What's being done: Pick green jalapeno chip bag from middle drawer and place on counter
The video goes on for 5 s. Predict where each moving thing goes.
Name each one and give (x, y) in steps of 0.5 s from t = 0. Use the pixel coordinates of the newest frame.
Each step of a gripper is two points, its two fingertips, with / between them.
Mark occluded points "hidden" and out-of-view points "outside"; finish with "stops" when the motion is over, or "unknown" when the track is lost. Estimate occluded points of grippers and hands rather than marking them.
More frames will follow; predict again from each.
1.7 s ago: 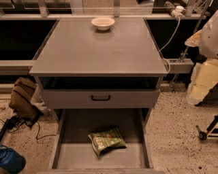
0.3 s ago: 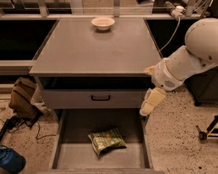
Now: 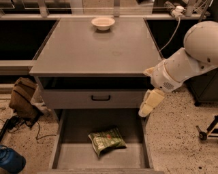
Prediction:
robot gripper: (141, 115)/(143, 72) (134, 123)/(139, 82) (127, 130)/(135, 92) (125, 131)/(133, 93) (114, 138)/(123, 103) (104, 146)/(114, 112) (102, 147)/(113, 115) (99, 149)/(110, 118) (99, 150)/(109, 120) (99, 151)/(108, 121) (99, 152)/(109, 122)

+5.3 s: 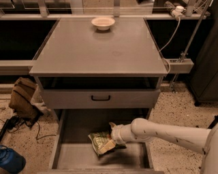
green jalapeno chip bag: (107, 141) (107, 141) (107, 141) (107, 141) (107, 141) (108, 139) (111, 135) (113, 130) (113, 128) (112, 121) (111, 113)
robot gripper: (99, 153)/(110, 123) (100, 153)/(110, 124) (100, 154)/(109, 125) (99, 151)/(106, 128) (99, 147)/(104, 132) (101, 142)/(106, 132) (104, 137)/(108, 128) (106, 134)/(110, 124) (106, 131)/(110, 121) (106, 124)/(110, 113) (105, 117)/(109, 105)

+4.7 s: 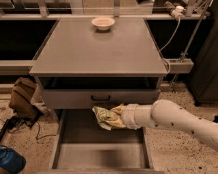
green jalapeno chip bag: (112, 118) (110, 110) (109, 102) (107, 90) (107, 68) (108, 45) (107, 40) (107, 38) (108, 40) (110, 47) (111, 50)
robot gripper: (106, 121)/(110, 110) (104, 115)/(108, 102) (103, 108)/(107, 95) (102, 97)/(105, 83) (101, 78)/(104, 62) (103, 55)/(105, 38) (103, 51)/(105, 34) (103, 48)/(104, 31) (104, 48)/(105, 33) (106, 51)/(107, 37) (106, 53)/(108, 40)

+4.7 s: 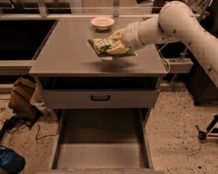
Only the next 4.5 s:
green jalapeno chip bag: (111, 49) (111, 50) (111, 52) (110, 53) (110, 54) (106, 60) (103, 65) (103, 66) stops
robot gripper: (106, 52)/(108, 39) (106, 53)/(108, 41) (106, 55)/(108, 42) (106, 56)/(108, 43) (105, 56)/(107, 42) (107, 63)/(110, 34) (109, 70)/(113, 28) (115, 57)/(120, 7) (122, 46)/(126, 0) (130, 36)/(133, 0)

